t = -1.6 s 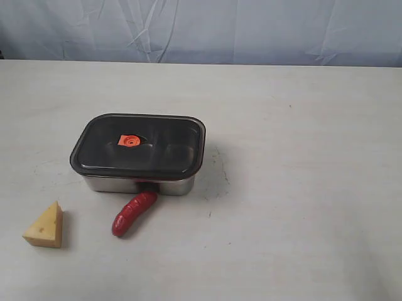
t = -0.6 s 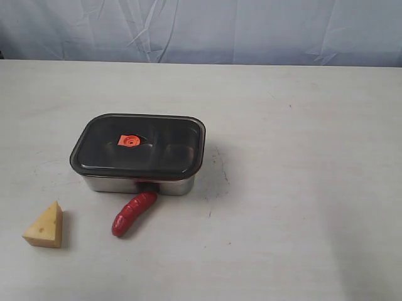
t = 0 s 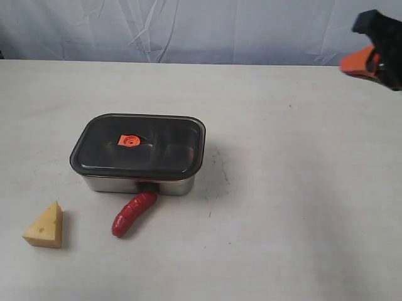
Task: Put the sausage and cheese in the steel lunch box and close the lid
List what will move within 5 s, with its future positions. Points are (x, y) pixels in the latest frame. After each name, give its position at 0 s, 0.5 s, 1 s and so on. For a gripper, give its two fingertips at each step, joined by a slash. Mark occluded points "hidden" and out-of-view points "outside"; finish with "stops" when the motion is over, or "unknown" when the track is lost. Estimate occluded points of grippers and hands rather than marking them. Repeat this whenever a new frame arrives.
robot's right gripper: (345, 65)/(348, 66) (246, 104)/(254, 119) (193, 132)/(203, 144) (193, 117)/(203, 130) (208, 138)/(221, 148) (196, 148)/(210, 157) (190, 150)/(202, 161) (189, 137)/(201, 148) (189, 144)/(201, 154) (188, 153)/(204, 161) (191, 154)/(207, 162)

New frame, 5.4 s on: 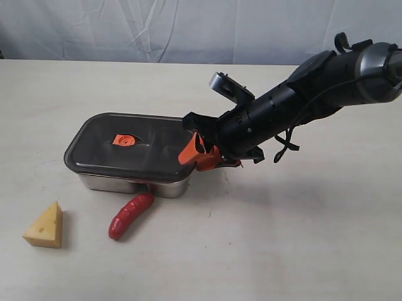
smoky lid with orange valve: (133, 147) (127, 144) (125, 144) (125, 146) (125, 146) (124, 146) (121, 142) (118, 137) (117, 134) (116, 131) (115, 127)
steel two-compartment lunch box: (133, 156) (128, 155) (126, 155) (126, 155) (125, 155) (125, 154) (122, 152) (119, 150) (119, 150) (120, 150) (122, 150)
robot's right gripper: (179, 160)/(196, 167) (172, 150)/(189, 160) (170, 156)/(187, 166) (178, 172)/(194, 182) (171, 159)/(187, 171) (162, 163)/(179, 174) (160, 155)/(176, 166) (166, 156)/(170, 159) (165, 157)/(169, 159) (167, 146)/(171, 148) (168, 139)/(172, 141)

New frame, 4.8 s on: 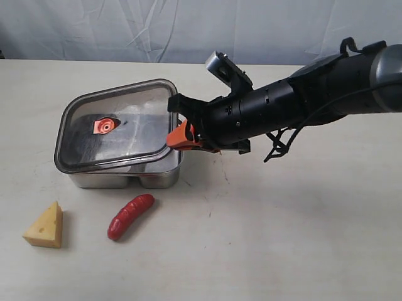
smoky lid with orange valve: (116, 128) (114, 125) (114, 122) (115, 119) (114, 116) (109, 112) (133, 78) (212, 11) (246, 102) (268, 169) (269, 186)
robot's right gripper: (169, 141)/(173, 143) (164, 134)/(167, 136) (163, 127)/(167, 130) (167, 120)/(170, 122) (157, 111)/(160, 113) (162, 112)/(165, 114) (152, 94)/(154, 96) (249, 14)/(252, 14) (326, 108)/(328, 104) (255, 222)/(255, 221) (228, 181)/(229, 178)

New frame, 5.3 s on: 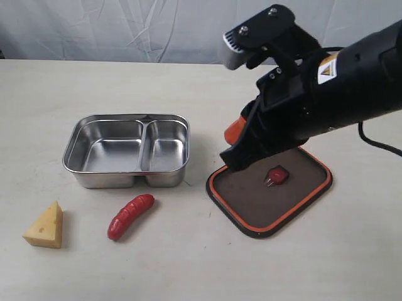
red sausage: (129, 216) (129, 216) (129, 216) (129, 216) (129, 216) (129, 216) (127, 201) (119, 172) (99, 131) (113, 154) (112, 150)
robot's left gripper: outside outside outside (91, 156)/(91, 156) (132, 203)/(137, 210) (117, 199)/(142, 219) (124, 211)/(138, 221) (118, 161)/(134, 173) (94, 120)/(112, 128) (93, 117)/(123, 131) (77, 150)/(78, 150)
robot's right gripper: (232, 137)/(232, 137) (263, 181)/(263, 180) (262, 176)/(263, 176) (263, 177)/(263, 177) (269, 182)/(269, 182) (270, 183)/(271, 183) (271, 183)/(271, 183) (273, 183)/(273, 183) (270, 177)/(271, 177) (272, 181)/(272, 180) (278, 197)/(278, 196)

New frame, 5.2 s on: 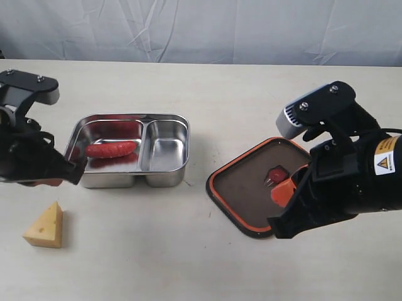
yellow cheese wedge: (46, 228) (45, 231) (45, 234) (45, 237) (86, 194) (127, 150) (163, 145) (163, 160) stops
robot's left gripper: (60, 177)/(60, 177) (35, 208)/(70, 217) (36, 215)/(71, 223) (43, 227)/(68, 234) (68, 155)/(92, 160) (144, 113)/(163, 116) (155, 114)/(180, 116) (155, 147)/(156, 147) (128, 160)/(128, 160) (124, 163)/(124, 163) (124, 162)/(124, 162)
robot's right gripper: (278, 197)/(278, 197) (278, 196)/(278, 196) (278, 196)/(278, 196) (278, 196)/(278, 196) (276, 191)/(277, 191) (277, 192)/(277, 192) (284, 195)/(284, 195) (382, 152)/(392, 152) (331, 147)/(349, 146) (320, 172)/(337, 170) (318, 184)/(335, 183)

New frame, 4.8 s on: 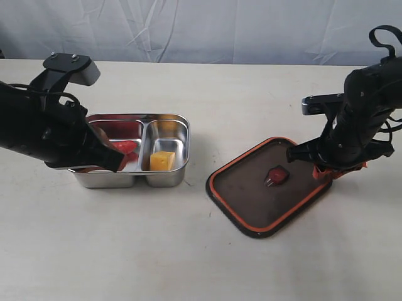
smoky lid with orange valve: (269, 187) (270, 181) (270, 176) (260, 165) (235, 159) (210, 163) (192, 155) (181, 146) (164, 120) (139, 81) (134, 75)
robot's left gripper: (124, 162)/(124, 162) (124, 162)/(124, 162) (126, 155)/(145, 159) (142, 131)/(167, 130) (152, 122)/(169, 120) (156, 132)/(173, 129) (161, 134)/(174, 131) (156, 131)/(162, 132) (154, 116)/(160, 117) (93, 53)/(101, 60) (118, 58)/(120, 71)
robot's right gripper: (317, 178)/(334, 177) (324, 183)/(330, 182) (326, 170)/(328, 170) (321, 133)/(323, 133) (279, 118)/(282, 118) (260, 121)/(262, 121) (246, 113)/(248, 113) (238, 111)/(251, 109) (274, 55)/(299, 57) (304, 56)/(330, 62) (305, 56)/(330, 62)

